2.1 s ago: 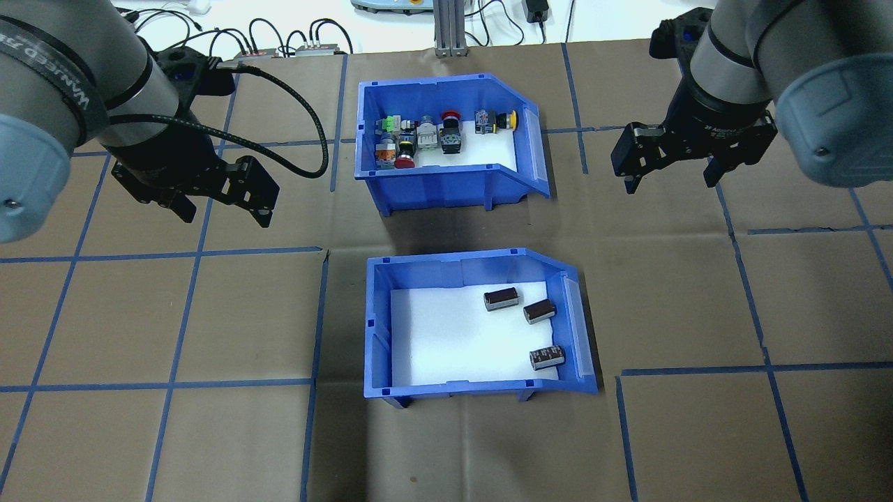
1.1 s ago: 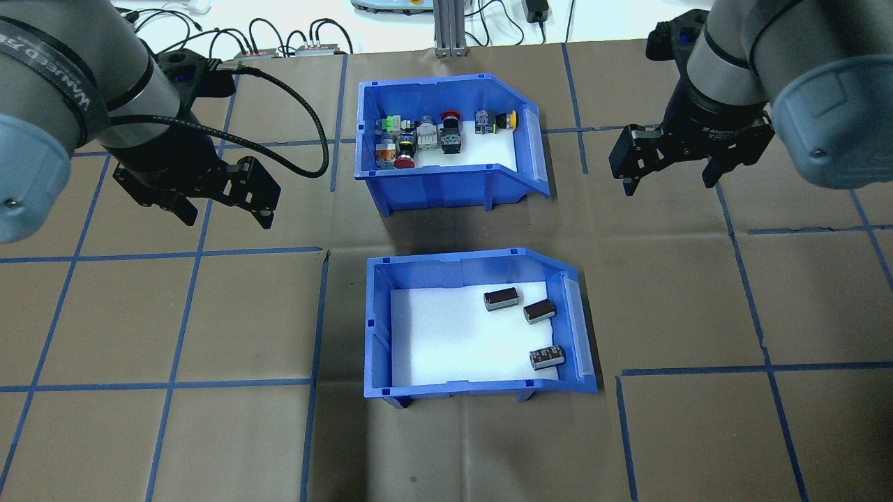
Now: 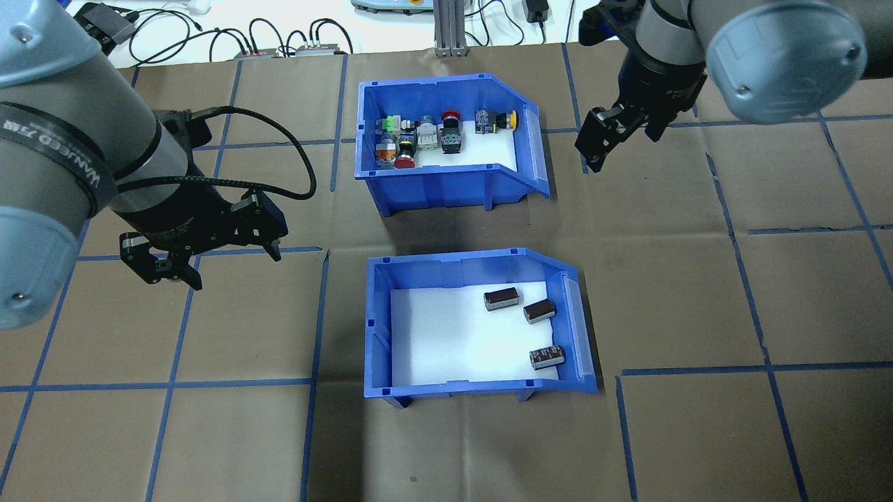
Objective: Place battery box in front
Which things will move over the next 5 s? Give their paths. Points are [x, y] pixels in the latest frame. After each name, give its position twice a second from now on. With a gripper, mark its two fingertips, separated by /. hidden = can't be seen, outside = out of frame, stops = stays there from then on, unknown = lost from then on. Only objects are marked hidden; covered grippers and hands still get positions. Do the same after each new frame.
blue bin with black batteries: [477, 325] [477, 325] [477, 325] [477, 325] [477, 325] [477, 325] [477, 325] [477, 323] [459, 305] [397, 253] [365, 173]
blue bin with colored push buttons: [449, 144] [449, 144] [449, 144] [449, 144] [449, 144] [449, 144] [449, 142] [459, 127] [503, 104] [581, 86] [661, 100]
robot's left gripper: [204, 282]/[275, 256] [256, 319]/[309, 264] [341, 348]/[374, 285] [395, 403]/[412, 334] [428, 413]/[433, 345] [453, 409]/[456, 347] [449, 401]/[450, 380] [464, 390]/[464, 390] [457, 377]/[457, 377] [387, 319]/[387, 319] [343, 228]/[343, 228]
robot's right gripper: [593, 166]/[647, 138] [535, 142]/[568, 100] [457, 139]/[475, 94] [416, 164]/[422, 118] [415, 188]/[415, 145] [426, 201]/[426, 167] [435, 181]/[435, 176] [434, 162]/[434, 159] [489, 134]/[490, 131] [565, 114]/[565, 111] [664, 124]/[663, 121]

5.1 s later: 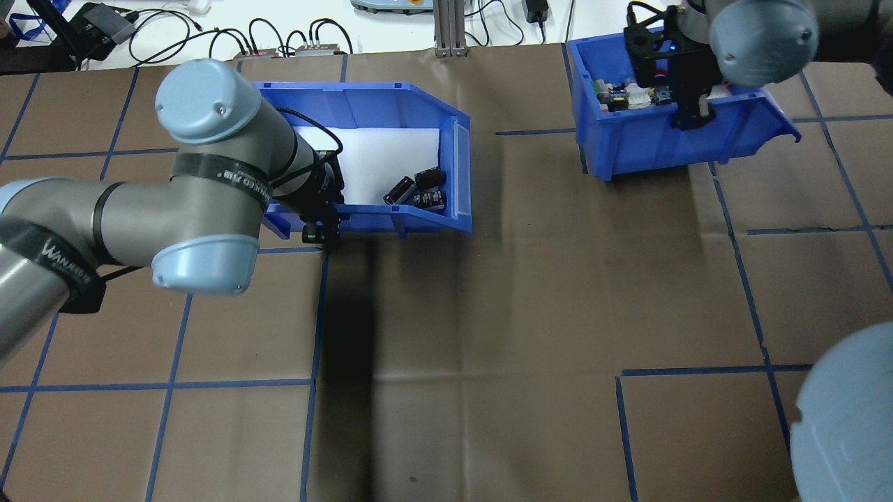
blue bin with black batteries: [360, 158] [407, 122] [441, 123] [455, 137] stops
blue bin with colored push buttons: [675, 103] [721, 158] [726, 193] [721, 216] [690, 238] [652, 260] [583, 279] [525, 293] [506, 302] stops
robot's left gripper: [348, 213]/[348, 213] [396, 169]/[396, 169] [439, 169]/[439, 168] [447, 200]/[450, 155] [415, 196]/[421, 150] [302, 156]/[341, 111] [212, 126]/[284, 115] [181, 163]/[256, 171] [183, 186]/[256, 200] [190, 185]/[261, 199] [190, 184]/[262, 198]
robot's right gripper: [682, 130]/[681, 127] [732, 189]/[731, 185] [732, 229]/[731, 226] [729, 251]/[728, 248] [719, 291]/[718, 288] [671, 316]/[669, 312] [583, 340]/[582, 336] [497, 360]/[497, 356] [489, 365]/[488, 359] [493, 392]/[495, 330] [503, 373]/[509, 312]

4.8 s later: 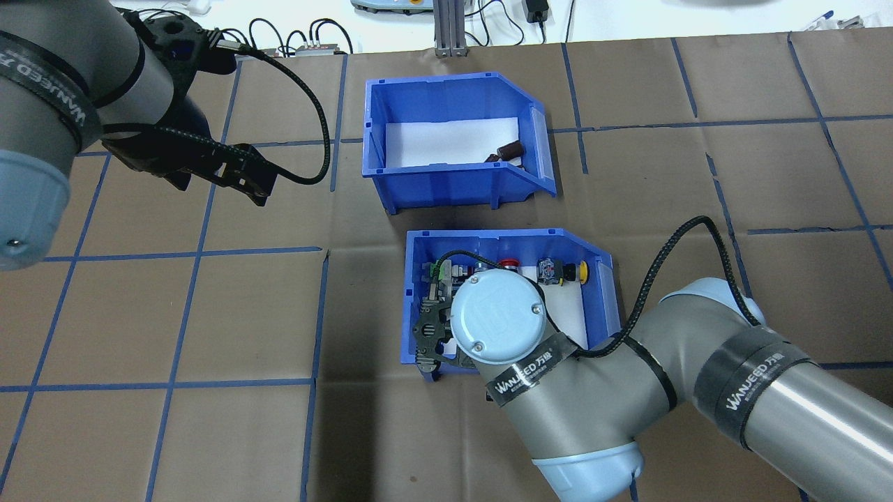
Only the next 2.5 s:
robot's right gripper: [498, 382]/[502, 321] [529, 347]/[540, 285] [580, 297]/[600, 237] [642, 228]/[688, 183] [645, 171]/[718, 159] [627, 144]/[701, 153]

